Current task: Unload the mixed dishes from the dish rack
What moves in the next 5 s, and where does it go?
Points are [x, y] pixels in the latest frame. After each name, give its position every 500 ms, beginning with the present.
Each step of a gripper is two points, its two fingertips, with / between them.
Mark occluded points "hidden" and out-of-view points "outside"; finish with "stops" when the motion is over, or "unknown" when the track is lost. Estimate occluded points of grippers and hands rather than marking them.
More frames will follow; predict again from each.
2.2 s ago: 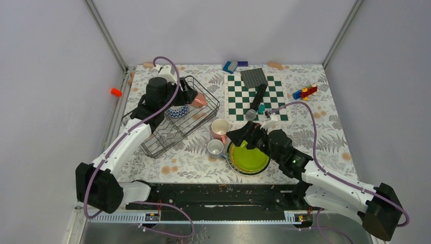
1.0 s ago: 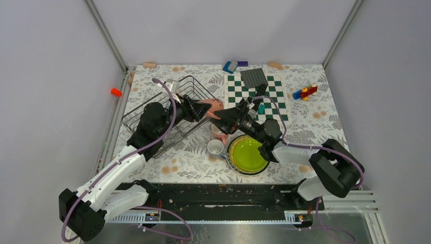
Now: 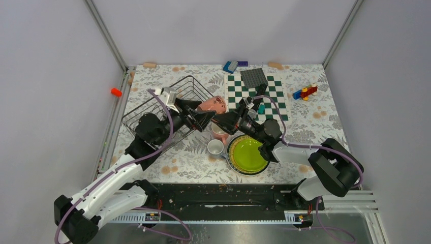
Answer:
small salmon-pink mug: [213, 107] [218, 120] [215, 153] [220, 163] [219, 165] [217, 166] [220, 166] stops
robot's left gripper: [201, 101]/[215, 110] [185, 108]/[202, 112] [180, 121]/[198, 120] [175, 122]/[193, 120] [173, 124]/[191, 121] [172, 125]/[190, 121] [172, 125]/[190, 122] [171, 123]/[190, 119] [168, 115]/[186, 109] [168, 102]/[183, 95] [177, 100]/[192, 94]
robot's right gripper: [213, 116]/[212, 117] [218, 130]/[218, 130] [219, 164]/[220, 162] [227, 171]/[228, 169] [229, 172]/[229, 170] [226, 174]/[227, 168] [226, 175]/[228, 162] [226, 171]/[232, 151] [217, 142]/[231, 125] [208, 103]/[225, 92] [210, 100]/[224, 93]

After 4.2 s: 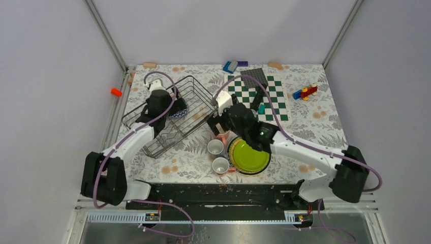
blue patterned bowl with red interior: [177, 108] [180, 107] [182, 106] [189, 105] [192, 106] stops
robot's left gripper: [167, 107]/[184, 100] [173, 102]/[188, 95] [182, 99]/[196, 94] [194, 103]/[207, 100] [166, 100]/[182, 93] [154, 114]/[169, 104] [152, 114]/[167, 104] [152, 114]/[168, 104] [152, 114]/[168, 104] [153, 114]/[169, 105] [162, 108]/[177, 100]
robot's right gripper: [210, 121]/[226, 107] [207, 100]/[223, 91] [209, 101]/[222, 95] [210, 103]/[224, 96] [202, 103]/[214, 94] [184, 102]/[196, 93] [186, 104]/[196, 96] [186, 103]/[196, 97] [187, 101]/[197, 98] [189, 100]/[198, 98] [192, 102]/[200, 99]

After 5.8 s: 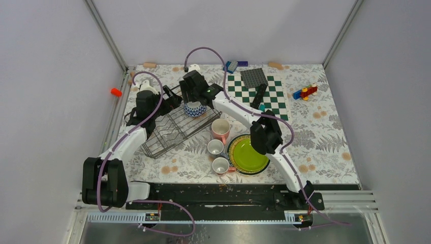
robot's left gripper: [167, 105]/[181, 98] [166, 105]/[181, 97] [166, 105]/[181, 97] [168, 105]/[182, 98] [183, 99]/[197, 94] [181, 97]/[195, 91] [180, 95]/[194, 88] [183, 98]/[196, 91] [189, 102]/[202, 95] [189, 102]/[203, 97] [199, 105]/[209, 101]
robot's right gripper: [186, 97]/[198, 94] [189, 102]/[199, 99] [194, 100]/[197, 100] [200, 105]/[202, 104] [211, 115]/[213, 114] [199, 104]/[209, 102] [198, 96]/[207, 96] [205, 102]/[210, 102] [206, 105]/[210, 105] [208, 106]/[211, 106] [211, 107]/[214, 106]

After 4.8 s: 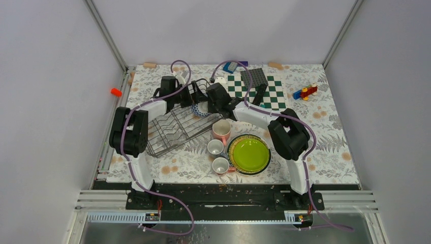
robot's left gripper: [197, 103]/[208, 99] [200, 109]/[208, 105] [204, 104]/[208, 102] [207, 103]/[208, 102] [205, 108]/[211, 106] [207, 108]/[215, 107] [208, 106]/[219, 107] [208, 109]/[216, 111] [211, 104]/[211, 104] [207, 102]/[207, 102] [204, 94]/[204, 94]
robot's right gripper: [209, 106]/[213, 106] [211, 106]/[215, 106] [214, 104]/[219, 104] [215, 108]/[220, 108] [214, 108]/[220, 108] [214, 98]/[222, 98] [226, 106]/[235, 105] [229, 109]/[239, 108] [233, 111]/[243, 110] [237, 112]/[247, 111] [236, 111]/[248, 111]

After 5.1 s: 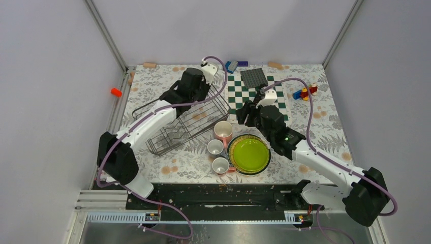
blue patterned bowl with red interior: hidden [220, 94] [232, 125] [240, 134] [255, 135] [277, 136] [289, 144] [291, 150] [289, 156] stops
robot's left gripper: [205, 90]/[205, 90] [223, 109]/[223, 110] [229, 141]/[229, 141] [233, 148]/[233, 148] [249, 129]/[239, 150] [225, 90]/[244, 106] [173, 109]/[194, 106] [163, 121]/[183, 115] [157, 125]/[177, 118] stops
robot's right gripper: [237, 110]/[249, 110] [248, 113]/[267, 112] [247, 125]/[264, 122] [248, 132]/[253, 132] [266, 134]/[266, 134] [292, 139]/[293, 139] [301, 150]/[301, 150] [303, 162]/[304, 163] [297, 165]/[299, 167] [293, 156]/[305, 172] [299, 143]/[314, 158]

